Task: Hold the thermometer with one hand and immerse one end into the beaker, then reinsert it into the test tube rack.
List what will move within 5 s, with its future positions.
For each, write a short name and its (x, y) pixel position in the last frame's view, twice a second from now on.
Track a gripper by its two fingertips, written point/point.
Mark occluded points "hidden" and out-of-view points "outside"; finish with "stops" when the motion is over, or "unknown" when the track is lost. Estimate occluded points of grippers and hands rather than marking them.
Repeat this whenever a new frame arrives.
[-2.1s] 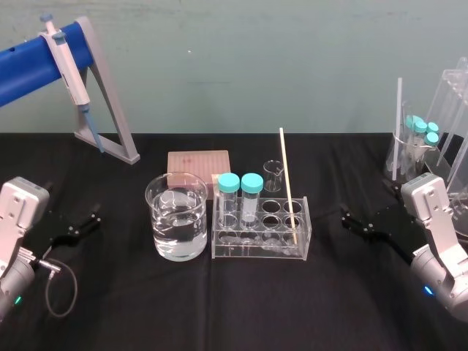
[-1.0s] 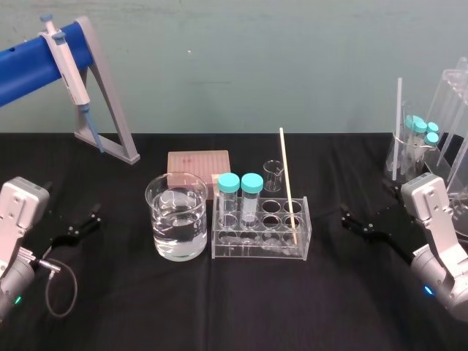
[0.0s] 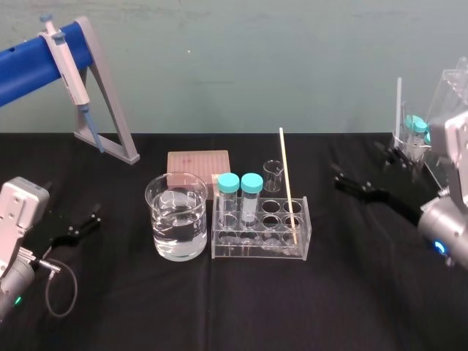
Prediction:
thin white thermometer: (288, 186) (288, 186) (288, 186) (288, 186) (288, 186) (288, 186) (288, 186) (289, 186) (290, 184) (290, 180) (299, 149)
robot's right gripper: (329, 164)/(369, 145) (287, 147)/(324, 134) (264, 150)/(302, 144) (269, 156)/(307, 152) (267, 157)/(306, 152) (265, 158)/(304, 153) (268, 158)/(300, 154) (277, 157)/(292, 155) (285, 156)/(287, 156) (284, 151)/(287, 150) (295, 119)/(298, 119)

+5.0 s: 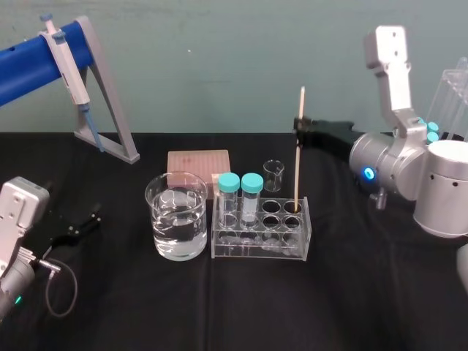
thin white thermometer: (299, 149) (302, 74) (249, 57) (186, 97) (176, 137) (175, 151) (175, 155) (175, 159) (177, 168) (177, 173) (177, 173)
robot's right gripper: (295, 119)/(298, 119) (299, 43)/(302, 42) (247, 19)/(250, 19) (178, 75)/(181, 74) (167, 116)/(169, 114) (165, 131)/(167, 129) (166, 133)/(168, 131) (166, 136)/(168, 134) (167, 145)/(169, 143) stops

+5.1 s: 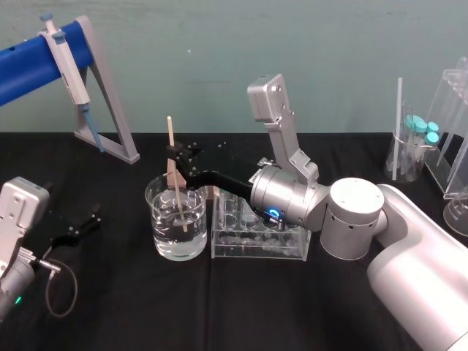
thin white thermometer: (177, 173) (177, 173) (177, 173) (177, 173) (177, 173) (177, 173) (177, 173) (177, 173) (177, 173) (177, 173) (178, 157)

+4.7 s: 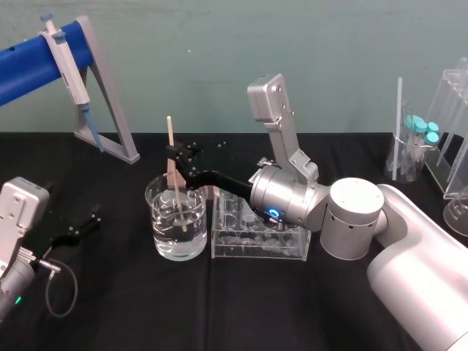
thin white thermometer: (177, 173) (178, 146) (198, 110) (239, 82) (276, 92) (290, 126) (298, 149) (296, 157) (294, 165) (292, 171) (291, 175)
robot's right gripper: (166, 148)/(168, 146) (162, 129)/(164, 127) (192, 80)/(194, 78) (238, 45)/(240, 45) (290, 64)/(292, 64) (307, 107)/(310, 106) (292, 123)/(295, 122) (292, 131)/(294, 130) (290, 141)/(292, 140) (286, 148)/(288, 147) (286, 151)/(289, 150)

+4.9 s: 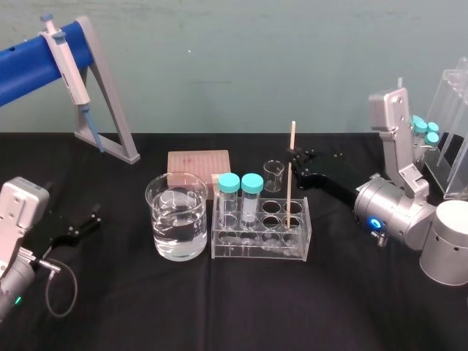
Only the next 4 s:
thin white thermometer: (291, 174) (290, 178) (292, 176) (294, 175) (297, 173) (292, 185) stops
robot's right gripper: (286, 150)/(289, 149) (286, 155)/(288, 154) (286, 155)/(288, 154) (279, 156)/(291, 151) (270, 159)/(298, 148) (268, 161)/(301, 147) (278, 137)/(316, 124) (348, 110)/(396, 107) (334, 156)/(375, 152)

